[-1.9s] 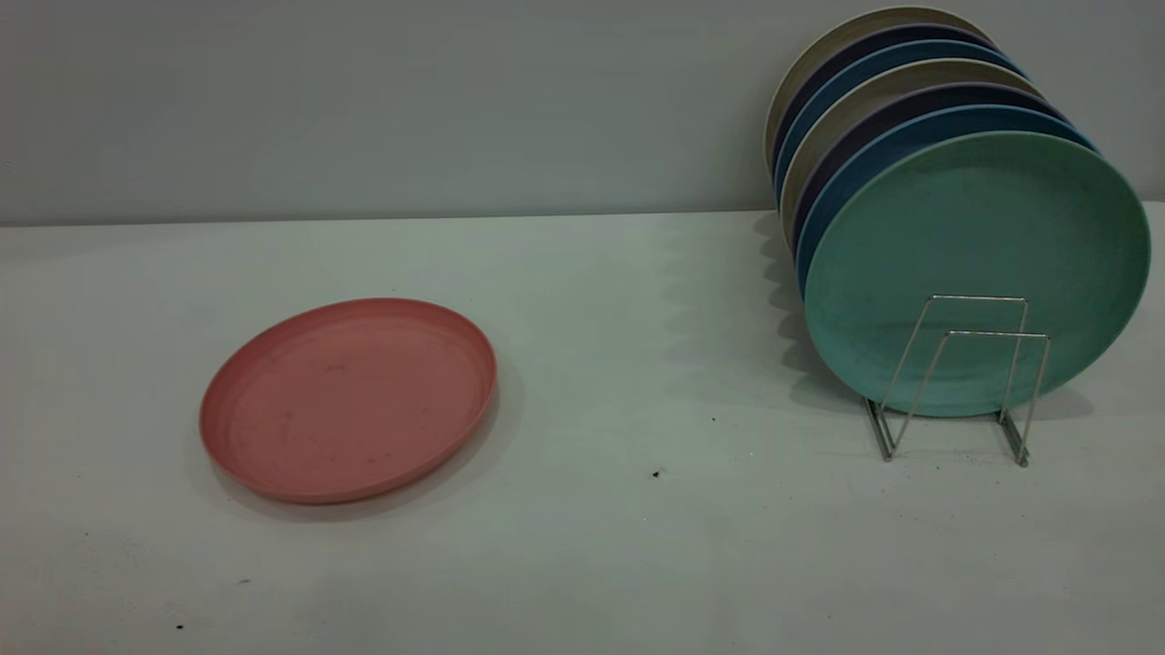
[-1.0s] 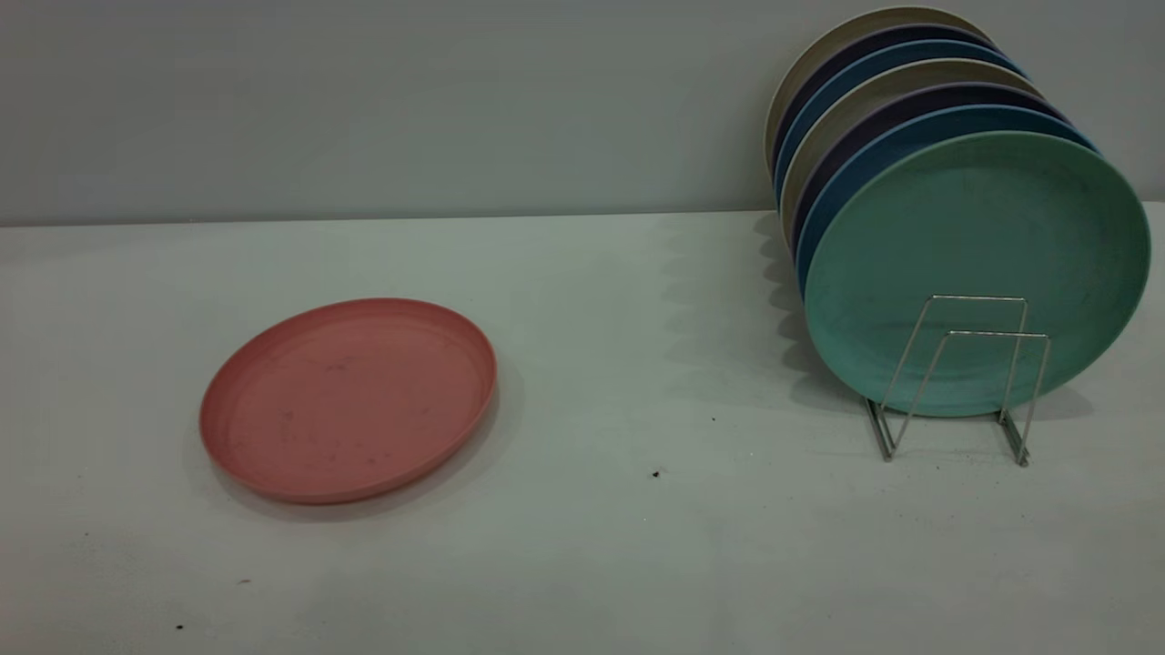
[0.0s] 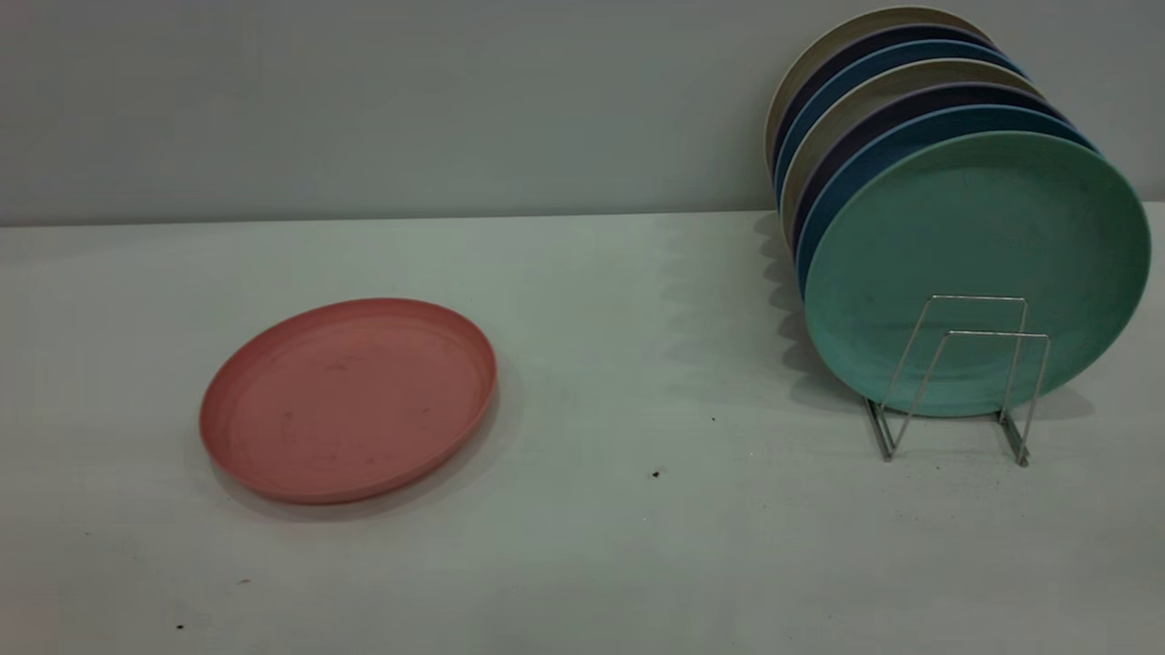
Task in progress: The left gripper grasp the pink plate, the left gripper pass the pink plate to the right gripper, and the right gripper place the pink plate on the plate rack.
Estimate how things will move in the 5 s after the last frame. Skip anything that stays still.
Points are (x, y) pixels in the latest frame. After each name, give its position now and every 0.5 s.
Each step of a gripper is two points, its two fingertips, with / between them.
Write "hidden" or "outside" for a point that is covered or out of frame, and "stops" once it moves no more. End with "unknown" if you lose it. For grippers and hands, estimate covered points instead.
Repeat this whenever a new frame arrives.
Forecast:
pink plate: (348, 400) (348, 400) (348, 400) (348, 400) (347, 397) (341, 377) (422, 325) (504, 290) (608, 298) (651, 296) (677, 317)
robot's left gripper: outside (94, 196)/(163, 156) (136, 299)/(192, 258) (172, 437)/(225, 393) (218, 456)/(256, 416) (232, 437)/(233, 436) (279, 335)/(281, 334) (365, 284)/(366, 283) (464, 304)/(466, 304) (492, 291)/(494, 290) (393, 312)/(432, 256)
robot's right gripper: outside outside outside outside outside outside (1089, 286)/(1163, 289) (809, 251)/(857, 265) (748, 266)/(789, 284) (769, 289)/(775, 292) (773, 294)/(779, 296)

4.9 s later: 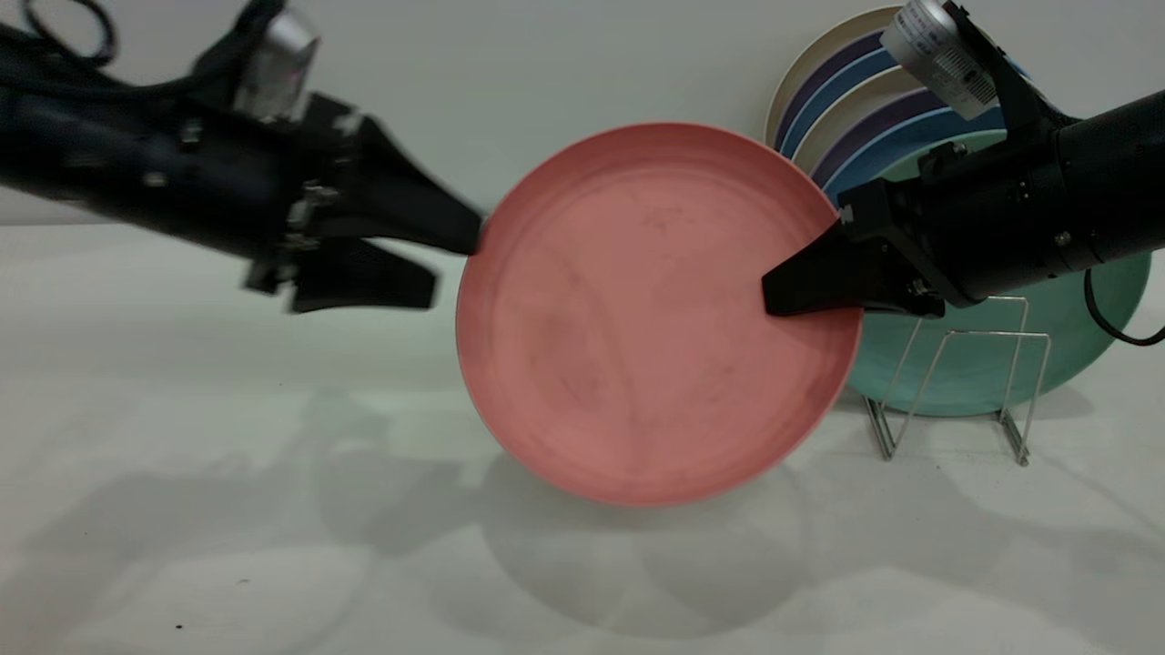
pink plate: (659, 315) (776, 325) (1010, 231) (1007, 206) (1004, 180) (1000, 175) (997, 224) (994, 272) (992, 309) stops
robot's left gripper: (437, 292)/(477, 238) (162, 336)/(210, 313) (105, 330)/(157, 317) (109, 323)/(161, 312) (110, 322)/(162, 311) (110, 322)/(162, 311) (109, 322)/(162, 310) (59, 291)/(117, 286) outside outside outside
robot's right gripper: (773, 294)/(779, 296) (858, 236)/(861, 230) (1074, 106)/(1076, 98) (1093, 14)/(1092, 5) (1057, 11)/(1056, 2) (1038, 65)/(1038, 56) (1015, 152)/(1014, 134) (1041, 166)/(1054, 101) outside outside outside

